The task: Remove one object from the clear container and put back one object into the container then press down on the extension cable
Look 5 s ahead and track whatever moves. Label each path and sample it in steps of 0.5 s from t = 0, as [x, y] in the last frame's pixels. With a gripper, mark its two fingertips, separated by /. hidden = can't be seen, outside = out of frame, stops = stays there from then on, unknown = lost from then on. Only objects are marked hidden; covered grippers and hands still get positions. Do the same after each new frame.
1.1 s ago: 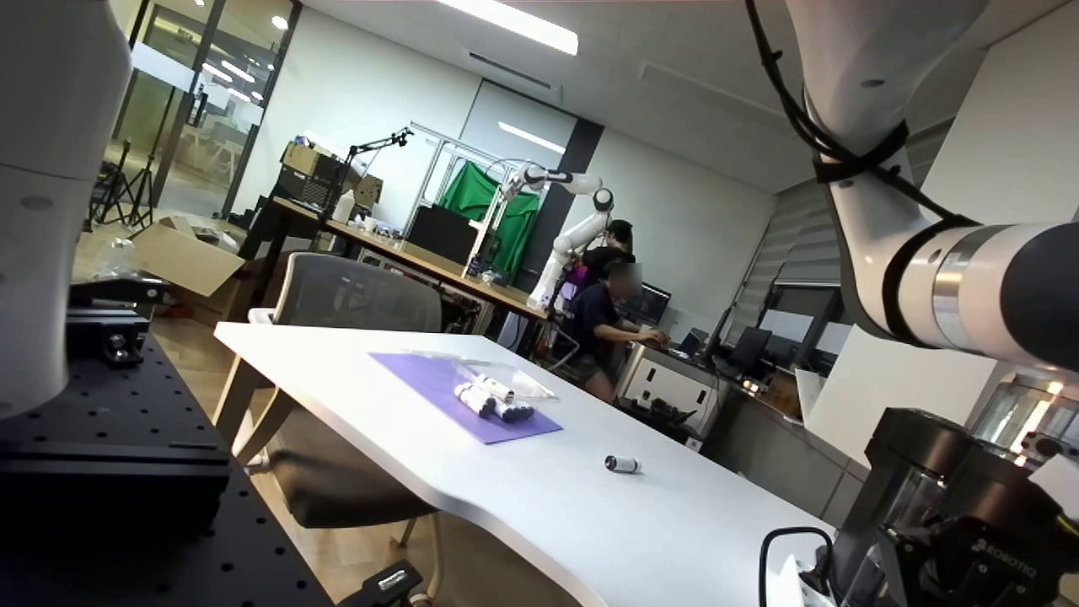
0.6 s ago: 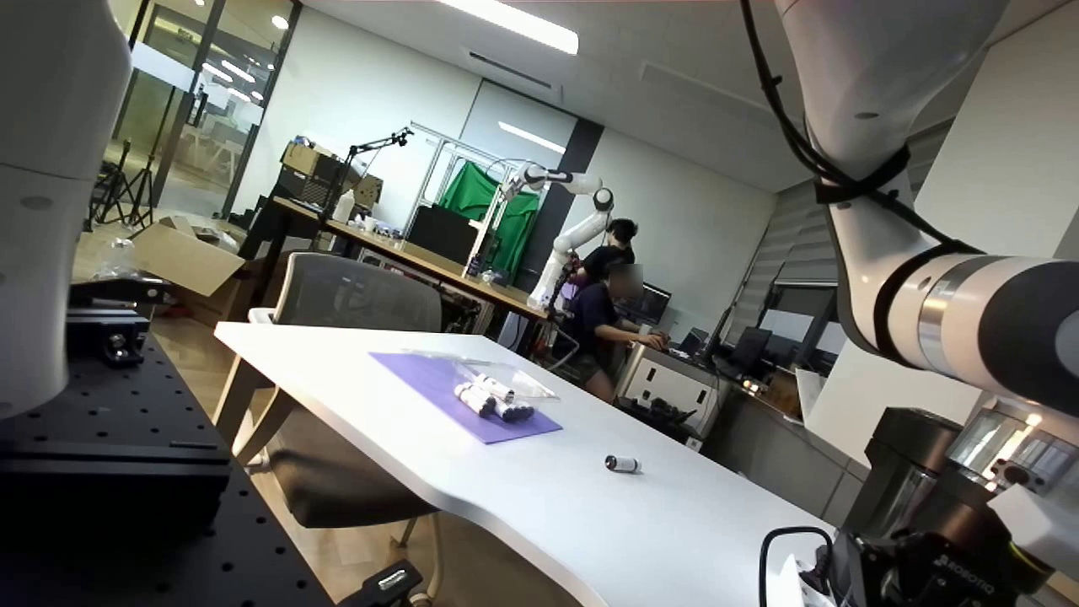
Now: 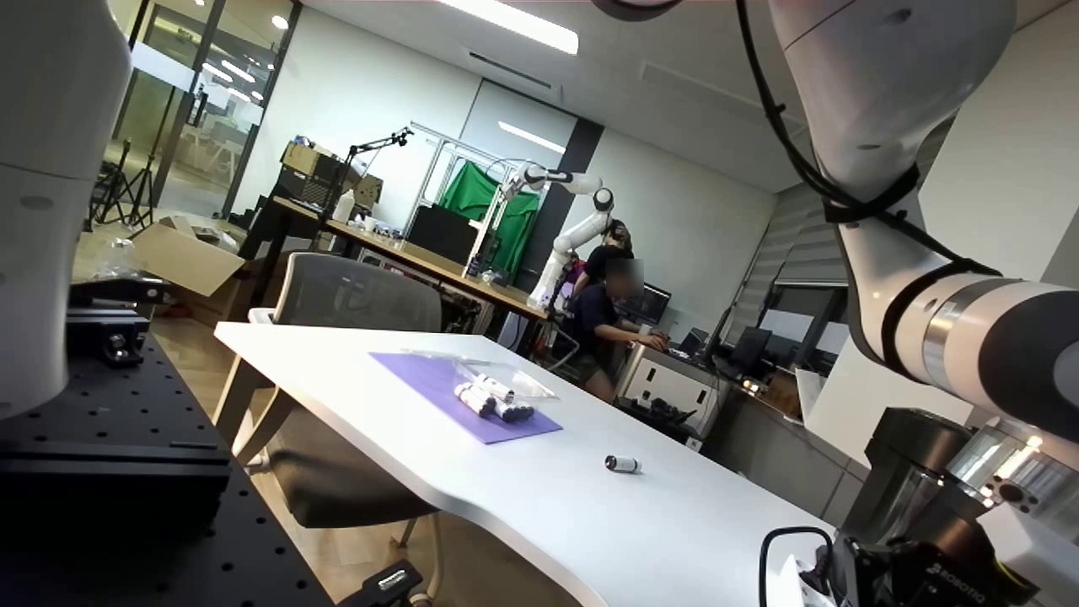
white power strip with black plug: [804, 588] [804, 588] [804, 588] [801, 587] [790, 584] [797, 588] [783, 582] [765, 577] stops

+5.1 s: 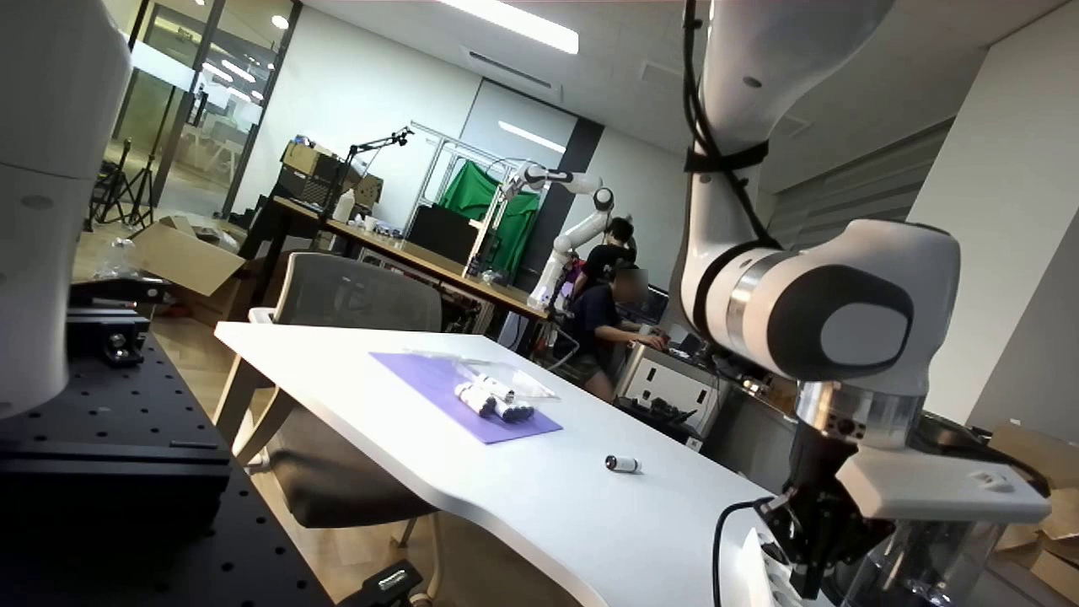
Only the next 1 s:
gripper: [805, 591]/[805, 591] [850, 458]/[835, 457] [935, 400]/[870, 384]

